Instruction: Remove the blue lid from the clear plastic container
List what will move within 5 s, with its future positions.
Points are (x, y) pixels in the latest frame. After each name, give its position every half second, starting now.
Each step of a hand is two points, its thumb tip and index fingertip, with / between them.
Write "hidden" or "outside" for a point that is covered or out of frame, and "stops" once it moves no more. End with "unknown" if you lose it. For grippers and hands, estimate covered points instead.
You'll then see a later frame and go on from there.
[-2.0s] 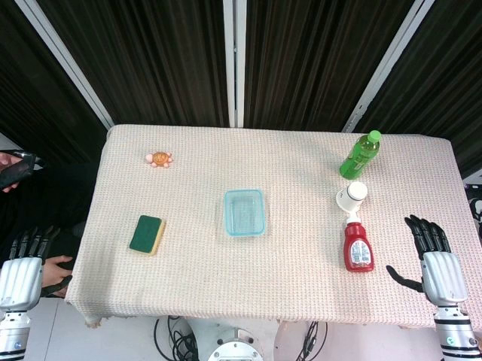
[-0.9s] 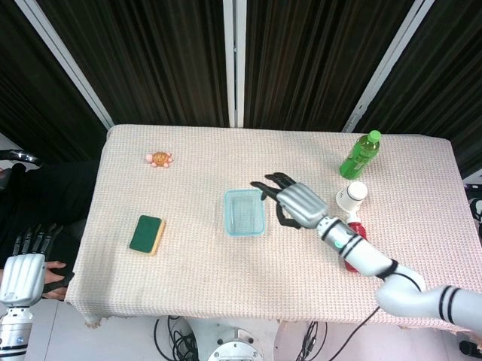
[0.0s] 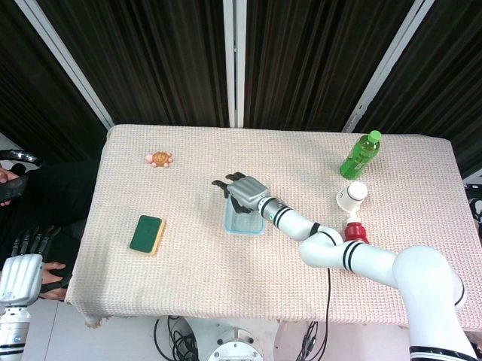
blue plastic lid: (245, 211) (272, 223) (290, 257) (289, 257) (276, 248) (257, 236) stops
clear plastic container: (245, 214) (272, 224) (289, 259) (288, 258) (276, 250) (257, 238) stops
left robot hand: (72, 276)/(60, 227) (76, 272)/(66, 225) (76, 272)/(66, 225) (78, 271)/(70, 224) (81, 272)/(73, 225) (107, 266)/(108, 219) (174, 258)/(194, 212) (227, 257)/(254, 213) (241, 256)/(263, 212) (242, 256)/(261, 211) (241, 254)/(258, 210)
right robot hand: (237, 211)/(212, 183) (271, 214)/(249, 183) (279, 231)/(261, 187) (311, 260)/(296, 212) (300, 268)/(282, 222) (286, 257)/(268, 211) (321, 251)/(316, 201) (355, 248)/(363, 194) (350, 250)/(355, 197) (348, 252)/(352, 200) (346, 254)/(349, 202)
human hand on the left: (18, 177)/(10, 202) (19, 177)/(10, 202) (20, 177)/(11, 202) (19, 176)/(11, 202) (19, 176)/(11, 201) (20, 176)/(12, 201) (18, 175)/(14, 197) stops

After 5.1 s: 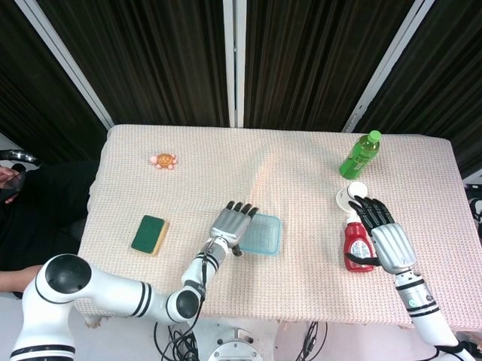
blue plastic lid: (255, 233) (253, 229) (249, 228) (248, 228) (248, 227) (248, 226) (248, 226) (250, 229) (249, 229) (250, 228) (253, 222)
clear plastic container: (255, 235) (253, 231) (249, 230) (248, 229) (248, 229) (248, 229) (248, 229) (249, 233) (248, 236) stops
left robot hand: (240, 253)/(258, 209) (242, 250)/(255, 207) (237, 249)/(250, 206) (236, 249)/(249, 206) (236, 248)/(249, 206) (236, 247)/(250, 205) (235, 247)/(251, 206) (236, 250)/(253, 210) (234, 252)/(253, 209) (228, 251)/(247, 207) (211, 236)/(226, 191)
right robot hand: (346, 254)/(349, 202) (312, 261)/(305, 219) (276, 255)/(269, 231) (268, 253)/(259, 233) (268, 250)/(259, 230) (267, 248)/(258, 228) (266, 248)/(259, 227) (265, 247)/(258, 228) (263, 248)/(255, 230) (263, 245)/(256, 233) (269, 236)/(261, 225)

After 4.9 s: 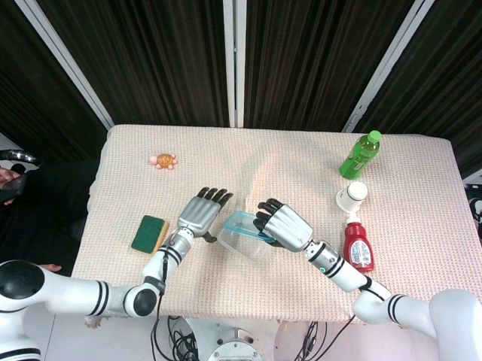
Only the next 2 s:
blue plastic lid: (250, 226) (264, 203) (287, 193) (290, 205) (289, 209)
left robot hand: (216, 239)/(233, 194) (191, 224)/(200, 177) (161, 222)/(164, 171) (129, 219)/(122, 168) (77, 234)/(67, 180)
right robot hand: (267, 241)/(258, 230) (277, 215)/(273, 203) (295, 203)/(292, 191) (304, 231)/(295, 192) (365, 239)/(377, 196)

